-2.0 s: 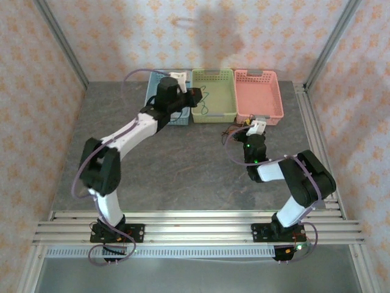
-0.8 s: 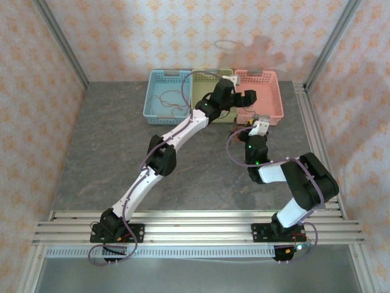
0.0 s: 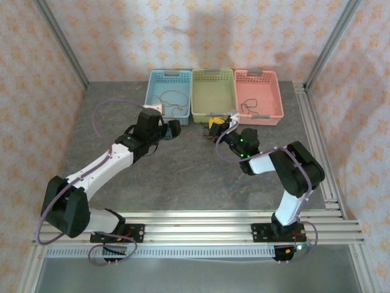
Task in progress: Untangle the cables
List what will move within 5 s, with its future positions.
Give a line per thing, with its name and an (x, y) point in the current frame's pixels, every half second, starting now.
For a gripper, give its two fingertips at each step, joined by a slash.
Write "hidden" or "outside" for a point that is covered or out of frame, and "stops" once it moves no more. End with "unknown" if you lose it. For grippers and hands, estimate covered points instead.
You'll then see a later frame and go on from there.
orange cable: (211, 132) (211, 134) (211, 135) (214, 135) (215, 135) (215, 135) (214, 134) (203, 136) (173, 144) (179, 150) (192, 149)
long black cable: (210, 133) (211, 136) (212, 138) (214, 138) (215, 138) (215, 138) (214, 137) (206, 136) (184, 141) (191, 154) (199, 149)
green cable: (213, 134) (213, 135) (213, 136) (215, 136) (216, 136) (216, 136) (214, 135) (204, 134) (176, 139) (183, 147) (198, 145)
robot's left gripper: (164, 125)/(178, 124) (175, 133)/(188, 133) (194, 136)/(204, 135) (201, 136)/(210, 133) (206, 139)/(216, 137) (213, 137)/(220, 136) (216, 137)/(217, 137) (197, 137)/(197, 137) (169, 136)/(169, 136) (178, 146)/(178, 146) (187, 136)/(195, 138)
robot's right gripper: (211, 120)/(211, 120) (213, 119)/(213, 119) (218, 118)/(218, 118) (218, 118)/(218, 118) (218, 118)/(218, 118) (218, 118)/(218, 118) (218, 118)/(218, 118) (236, 117)/(236, 117) (242, 121)/(242, 121) (230, 118)/(238, 119) (216, 122)/(223, 120)

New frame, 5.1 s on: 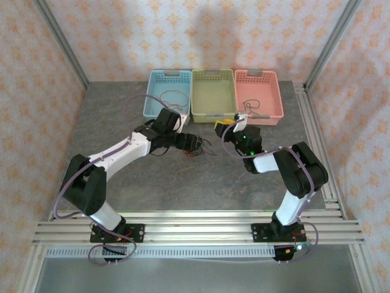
orange cable: (195, 148) (195, 148) (194, 148) (194, 150) (194, 150) (194, 150) (194, 151) (195, 153) (193, 153) (191, 154) (189, 154)
robot's left gripper: (180, 138)/(194, 141) (171, 141)/(185, 143) (186, 137)/(196, 140) (191, 140)/(194, 141) (188, 139)/(197, 141) (189, 141)/(198, 143) (193, 144)/(197, 145) (194, 147)/(194, 147) (189, 139)/(197, 141) (184, 145)/(191, 146) (188, 147)/(189, 147)

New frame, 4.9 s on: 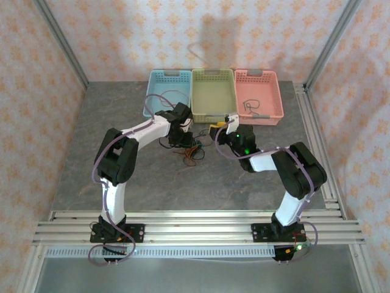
orange cable: (189, 154) (190, 154) (191, 154) (192, 154) (196, 150) (204, 146) (211, 141) (211, 141) (211, 141) (206, 141) (195, 139)
long black cable: (197, 148) (196, 149) (196, 150) (196, 151) (200, 149) (208, 145) (216, 141) stops
green cable: (197, 145) (198, 145) (198, 145) (198, 145) (203, 144) (210, 141) (218, 138) stops
robot's left gripper: (187, 147)/(189, 147) (187, 146)/(187, 146) (189, 144)/(189, 144) (188, 146)/(188, 146) (188, 147)/(188, 147) (177, 145)/(177, 145) (184, 141)/(192, 141) (202, 134)/(208, 134) (203, 138)/(208, 138) (206, 137)/(207, 137) (198, 139)/(198, 139)
robot's right gripper: (211, 126)/(218, 124) (209, 127)/(216, 125) (194, 132)/(201, 127) (193, 137)/(199, 133) (195, 137)/(196, 136) (211, 127)/(211, 127) (220, 120)/(220, 120) stops

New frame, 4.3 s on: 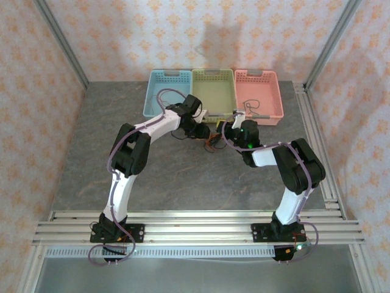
orange cable: (211, 142) (199, 140) (188, 138) (177, 137) (135, 133) (85, 124) (137, 107) (150, 82) (168, 76) (171, 102) (172, 105)
long black cable: (216, 142) (216, 141) (216, 140) (216, 140) (223, 141) stops
green cable: (218, 138) (220, 138) (222, 138) (224, 138) (228, 139) (232, 140) (232, 140) (232, 140) (231, 140) (230, 141) (228, 141)
robot's left gripper: (205, 137)/(208, 137) (205, 136)/(205, 136) (182, 140)/(182, 140) (136, 134)/(136, 134) (126, 138)/(126, 138) (81, 124)/(81, 124) (121, 96)/(121, 96) (142, 54)/(142, 54) (154, 49)/(154, 49) (163, 89)/(174, 87) (166, 102)/(181, 101)
robot's right gripper: (219, 121)/(219, 121) (219, 121)/(219, 121) (230, 119)/(230, 119) (242, 121)/(242, 121) (244, 122)/(244, 122) (250, 122)/(250, 122) (249, 122)/(249, 122) (248, 122)/(248, 122) (246, 123)/(246, 123) (245, 123)/(245, 123) (237, 122)/(237, 122)

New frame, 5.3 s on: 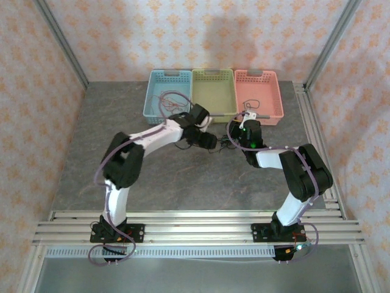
long black cable: (224, 142) (223, 142) (223, 142) (222, 141) (224, 140) (220, 136) (206, 131) (191, 133) stops
green cable: (226, 142) (226, 142) (226, 142) (226, 141) (227, 141) (228, 139) (212, 134) (193, 137) stops
robot's left gripper: (201, 141)/(213, 144) (213, 143)/(224, 148) (219, 145)/(223, 147) (216, 146)/(223, 149) (211, 147)/(211, 147) (167, 128)/(167, 128) (149, 126)/(149, 126) stops
robot's right gripper: (233, 121)/(233, 121) (233, 121)/(233, 121) (235, 122)/(235, 122) (235, 122)/(235, 122) (237, 121)/(237, 121) (251, 122)/(251, 122) (241, 120)/(242, 121) (232, 119)/(240, 121) (204, 123)/(212, 121) (199, 121)/(207, 119) (202, 122)/(202, 122)

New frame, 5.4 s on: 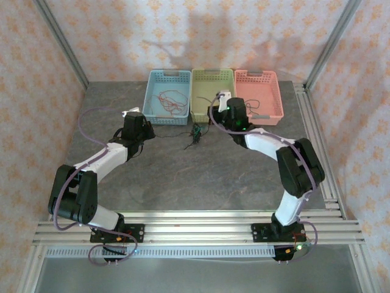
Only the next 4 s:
long black cable: (193, 127) (198, 123) (207, 129) (202, 144) (202, 149) stops
green cable: (196, 133) (202, 128) (206, 131) (199, 145) (197, 151) (196, 145) stops
robot's left gripper: (147, 127)/(147, 127) (145, 127)/(145, 127) (119, 135)/(119, 135) (106, 148)/(106, 148) (105, 149)/(105, 148) (109, 144)/(109, 144) stops
robot's right gripper: (209, 108)/(209, 108) (218, 94)/(218, 94) (272, 109)/(272, 109) (307, 134)/(307, 134) (312, 136)/(312, 136) (293, 121)/(299, 129) (227, 120)/(235, 121) (220, 136)/(227, 136) (218, 139)/(225, 138)

